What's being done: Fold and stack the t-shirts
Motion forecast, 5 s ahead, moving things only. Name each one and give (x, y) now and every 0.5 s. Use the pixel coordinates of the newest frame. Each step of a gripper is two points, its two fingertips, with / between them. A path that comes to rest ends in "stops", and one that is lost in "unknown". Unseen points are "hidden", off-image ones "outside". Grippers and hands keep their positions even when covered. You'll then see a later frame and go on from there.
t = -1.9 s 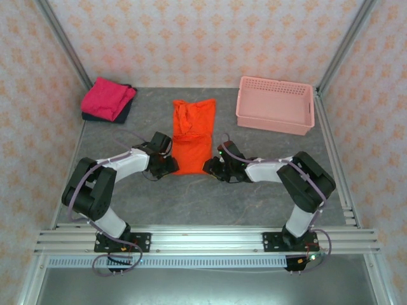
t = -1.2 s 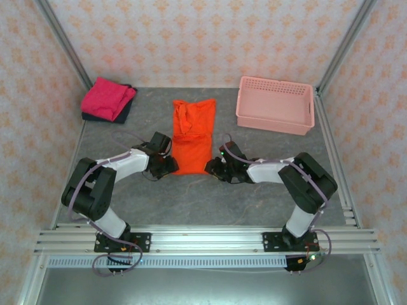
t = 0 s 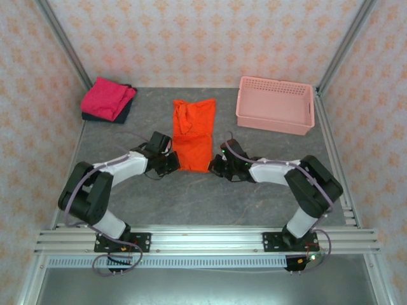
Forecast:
orange t-shirt: (193, 135) (193, 146) (196, 160) (202, 160) (206, 160) (210, 160) (215, 159) (218, 151) (220, 145) stops
robot's left gripper: (178, 167)/(178, 167) (171, 178)/(171, 177) (164, 184)/(164, 184) (164, 166)/(170, 164) (169, 172)/(186, 170) (193, 154)/(202, 152) (195, 145)/(203, 143) (208, 126)/(217, 124) (199, 123)/(219, 121) (173, 162)/(193, 158) (187, 179)/(198, 175)
robot's right gripper: (209, 168)/(209, 168) (216, 172)/(216, 173) (219, 182)/(219, 182) (221, 163)/(221, 163) (234, 169)/(235, 170) (249, 173)/(250, 173) (247, 171)/(258, 176) (245, 168)/(257, 172) (239, 166)/(250, 171) (235, 172)/(240, 174) (232, 171)/(240, 175)

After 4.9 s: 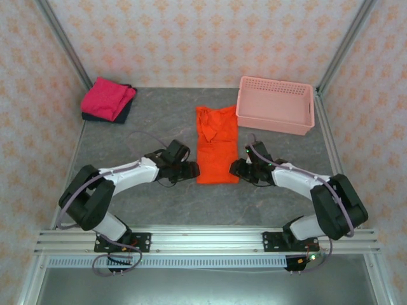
orange t-shirt: (218, 145) (218, 145) (217, 145) (217, 145) (216, 144) (216, 146) (216, 152) (216, 157) (216, 159) (217, 155) (217, 146)
robot's left gripper: (184, 176)/(197, 173) (195, 183)/(205, 180) (196, 182)/(205, 180) (197, 182)/(204, 181) (197, 183)/(201, 181) (201, 180)/(201, 180) (194, 177)/(194, 177) (188, 182)/(188, 182) (193, 152)/(193, 152) (196, 137)/(196, 137) (197, 128)/(197, 128)
robot's right gripper: (232, 171)/(240, 174) (234, 177)/(240, 182) (235, 178)/(240, 182) (232, 177)/(236, 180) (230, 176)/(234, 178) (232, 176)/(232, 176) (234, 176)/(235, 176) (236, 183)/(236, 183) (237, 155)/(237, 155) (237, 141)/(237, 141) (233, 128)/(234, 128)

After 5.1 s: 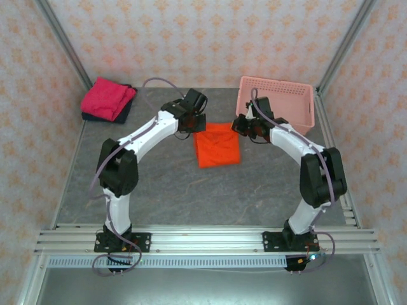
orange t-shirt: (217, 144) (216, 141) (215, 141) (214, 140) (208, 140) (205, 140) (191, 135) (178, 132) stops
magenta folded t-shirt: (107, 99) (107, 99) (107, 99) (107, 99) (107, 99) (107, 99) (107, 99) (107, 99) (107, 99) (107, 100) (109, 113)
dark navy folded t-shirt: (109, 104) (109, 104) (109, 104) (109, 104) (109, 104) (109, 104) (109, 104) (109, 104) (109, 104) (109, 104) (111, 117)
robot's left gripper: (197, 126)/(197, 126) (195, 125)/(196, 125) (185, 126)/(202, 124) (210, 121)/(220, 120) (198, 133)/(211, 131) (154, 110)/(175, 104) (122, 126)/(141, 115) (131, 135)/(149, 124) (106, 114)/(121, 105) (116, 119)/(116, 118) (119, 133)/(119, 133)
robot's right gripper: (233, 127)/(234, 127) (226, 120)/(230, 122) (230, 109)/(239, 112) (226, 129)/(233, 131) (224, 139)/(231, 141) (212, 149)/(219, 151) (195, 147)/(202, 148) (178, 143)/(188, 144) (187, 140)/(196, 141) stops

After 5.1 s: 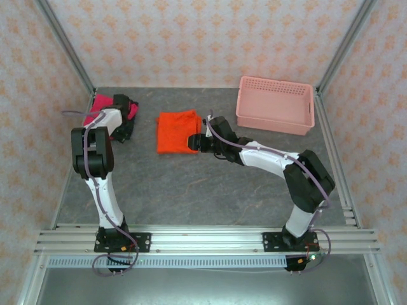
orange t-shirt: (178, 132) (178, 132) (178, 132) (178, 132) (178, 132) (177, 132) (178, 131) (179, 130) (159, 125) (134, 121) (121, 113)
robot's left gripper: (122, 136)/(122, 136) (118, 146)/(126, 135) (134, 132)/(153, 122) (153, 138)/(170, 132) (155, 138)/(168, 133) (155, 138)/(168, 132) (174, 134)/(177, 132) (170, 129)/(171, 128) (151, 120)/(152, 120) (130, 113)/(131, 113) (115, 104)/(116, 105)
robot's right gripper: (189, 142)/(199, 143) (192, 140)/(201, 141) (193, 133)/(202, 136) (190, 132)/(199, 136) (193, 131)/(200, 135) (193, 133)/(193, 133) (193, 133)/(193, 134) (189, 131)/(200, 137) (193, 130)/(205, 136) (182, 136)/(194, 138) (181, 136)/(194, 138)

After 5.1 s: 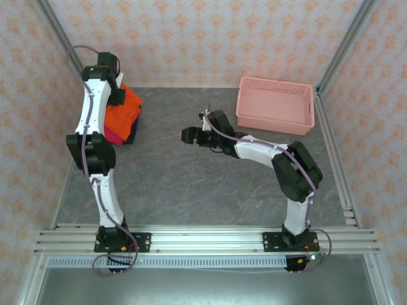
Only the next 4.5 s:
orange t-shirt: (119, 112) (118, 118) (117, 121) (117, 121) (115, 121) (112, 121) stops
robot's left gripper: (112, 103)/(113, 103) (111, 112)/(112, 113) (84, 108)/(108, 110) (97, 104)/(109, 102) (100, 124)/(109, 119) (98, 125)/(111, 114) (93, 110)/(114, 97) (114, 153)/(137, 149) (120, 147)/(142, 146) (127, 145)/(149, 145)
robot's right gripper: (181, 136)/(194, 138) (182, 138)/(195, 139) (183, 139)/(196, 141) (184, 139)/(196, 140) (184, 138)/(197, 140) (185, 138)/(197, 139) (216, 124)/(232, 127) (270, 131)/(293, 138) (285, 142)/(306, 150) (279, 137)/(300, 144)

